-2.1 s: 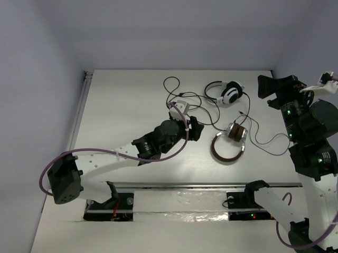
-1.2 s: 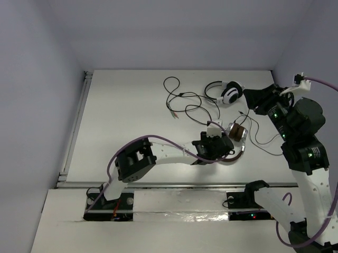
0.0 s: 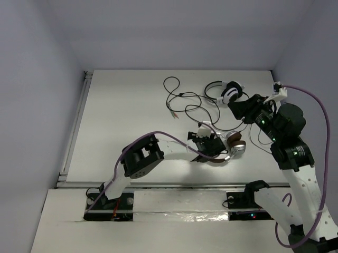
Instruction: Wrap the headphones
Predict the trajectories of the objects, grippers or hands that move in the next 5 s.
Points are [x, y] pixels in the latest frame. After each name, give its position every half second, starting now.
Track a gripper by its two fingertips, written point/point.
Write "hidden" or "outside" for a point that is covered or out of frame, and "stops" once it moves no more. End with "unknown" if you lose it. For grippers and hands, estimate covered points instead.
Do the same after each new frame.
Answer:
brown and silver headphones: [224, 147] [220, 148] [207, 146] [179, 129] [175, 114] [177, 106] [177, 97] [171, 93] [168, 100] [179, 112] [178, 137]
robot's left gripper: [191, 145]/[203, 146] [202, 151]/[207, 152] [184, 132]/[185, 132] [151, 120]/[152, 120] [151, 109]/[152, 109] [153, 100]/[154, 100] [154, 89]/[155, 89] [141, 89]/[143, 89] [150, 109]/[151, 108] [158, 117]/[159, 116] [155, 132]/[156, 132]
robot's right gripper: [229, 103]/[235, 103] [229, 103]/[233, 103] [220, 112]/[221, 112] [212, 116]/[217, 109] [208, 126]/[213, 124] [206, 122]/[211, 121] [208, 125]/[208, 125] [193, 143]/[193, 143] [175, 153]/[175, 153] [163, 159]/[163, 159] [177, 137]/[177, 137]

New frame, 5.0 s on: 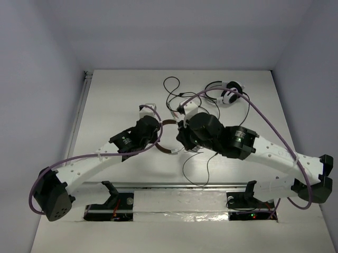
brown and silver headphones: [178, 137] [170, 135] [173, 145] [187, 153] [182, 143] [171, 129] [164, 114] [161, 102] [162, 90] [162, 83] [161, 82]
robot's left gripper: [155, 132]/[156, 132] [144, 128]/[145, 128] [148, 133]/[150, 134] [167, 138]/[168, 139] [170, 136]/[171, 136] [151, 122]/[152, 122] [141, 113]/[142, 113] [144, 100]/[145, 100] [145, 85]/[146, 85] [145, 82]/[146, 81] [144, 80]/[145, 80]
robot's right gripper: [177, 137]/[177, 137] [187, 125]/[187, 125] [206, 98]/[206, 98] [197, 89]/[197, 89] [191, 90]/[201, 90] [200, 97]/[208, 96] [203, 110]/[213, 110] [202, 114]/[211, 115] [202, 124]/[207, 124] [199, 135]/[204, 129] [192, 133]/[200, 130]

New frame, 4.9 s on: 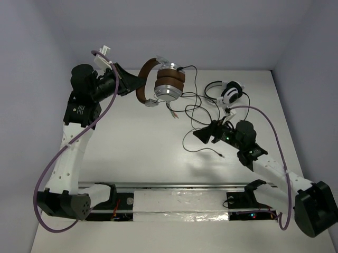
brown and silver headphones: [161, 82] [159, 82] [169, 98] [174, 128] [174, 139] [176, 149] [178, 144] [178, 133] [176, 121] [178, 114] [180, 106]
robot's left gripper: [144, 80]/[145, 79] [144, 84]/[144, 83] [149, 105]/[150, 104] [152, 127]/[154, 127] [153, 133]/[155, 133] [157, 136]/[158, 137] [160, 132]/[161, 133] [159, 119]/[160, 120] [155, 111]/[157, 111] [156, 104]/[157, 104] [156, 98]/[157, 98]
robot's right gripper: [193, 132]/[201, 129] [186, 130]/[186, 130] [172, 153]/[172, 153] [183, 153]/[183, 153] [191, 139]/[191, 139] [199, 132]/[199, 132] [206, 134]/[206, 134] [189, 141]/[189, 141] [185, 138]/[190, 136] [172, 144]/[177, 141] [168, 147]/[172, 145]

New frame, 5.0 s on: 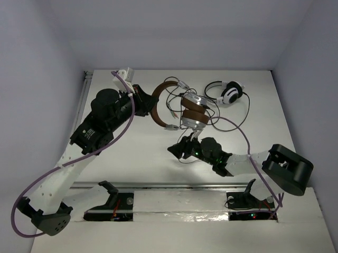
brown and silver headphones: [181, 106] [178, 95] [169, 100] [175, 132] [179, 152] [182, 149] [178, 127] [186, 126] [184, 148] [188, 155] [190, 165]
robot's left gripper: [156, 98]/[158, 98] [153, 90]/[154, 89] [144, 100]/[145, 99] [149, 131]/[150, 131] [157, 146]/[159, 146] [160, 140]/[161, 141] [157, 123]/[158, 123] [166, 124]/[167, 124] [163, 142]/[165, 143] [167, 150]/[169, 150] [170, 158]/[172, 159]
robot's right gripper: [168, 148]/[172, 145] [169, 163]/[169, 163] [164, 179]/[164, 179] [178, 166]/[178, 166] [191, 145]/[191, 145] [192, 147]/[192, 147] [185, 162]/[185, 162] [166, 165]/[166, 165] [169, 144]/[169, 144] [182, 118]/[185, 118] [200, 94]/[206, 97]

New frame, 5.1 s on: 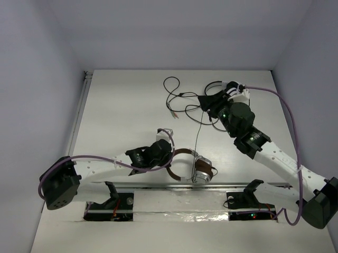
brown and silver headphones: [190, 167] [185, 167] [185, 161] [187, 158] [186, 156] [184, 151] [184, 141] [190, 128] [192, 132] [194, 136] [193, 148]
robot's left gripper: [170, 158]/[171, 159] [165, 156]/[167, 156] [165, 145]/[167, 145] [166, 143]/[167, 144] [167, 142]/[168, 142] [162, 136]/[164, 137] [166, 128]/[168, 128] [166, 118]/[168, 118] [165, 114]/[166, 114] [171, 135]/[173, 135] [173, 148]/[175, 148]
robot's right gripper: [200, 96]/[206, 99] [205, 112]/[214, 114] [200, 130]/[200, 130] [186, 144]/[192, 141] [184, 142]/[184, 142] [211, 124]/[211, 124] [201, 140]/[201, 140] [189, 154]/[189, 154] [188, 155]/[188, 155] [186, 137]/[187, 138] [189, 120]/[190, 121]

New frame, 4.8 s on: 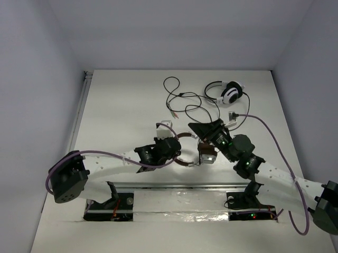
brown and silver headphones: [194, 150] [190, 145] [189, 134] [190, 128] [191, 124] [190, 124] [189, 123] [190, 129] [194, 132] [197, 136] [198, 147]
robot's left gripper: [171, 145]/[173, 145] [172, 149]/[173, 149] [165, 128]/[166, 128] [165, 123]/[167, 123] [167, 122]/[168, 122] [166, 123]/[167, 123] [164, 121]/[165, 121] [166, 123]/[167, 123] [174, 133]/[176, 133] [176, 137]/[177, 137] [178, 144]/[179, 145]
robot's right gripper: [189, 123]/[190, 124] [191, 128]/[191, 128] [198, 154]/[198, 154] [200, 158]/[205, 160] [199, 149]/[202, 151] [198, 145]/[198, 145] [184, 159]/[184, 159] [182, 145]/[182, 145] [191, 125]/[191, 125] [197, 117]/[197, 117] [192, 112]/[193, 114]

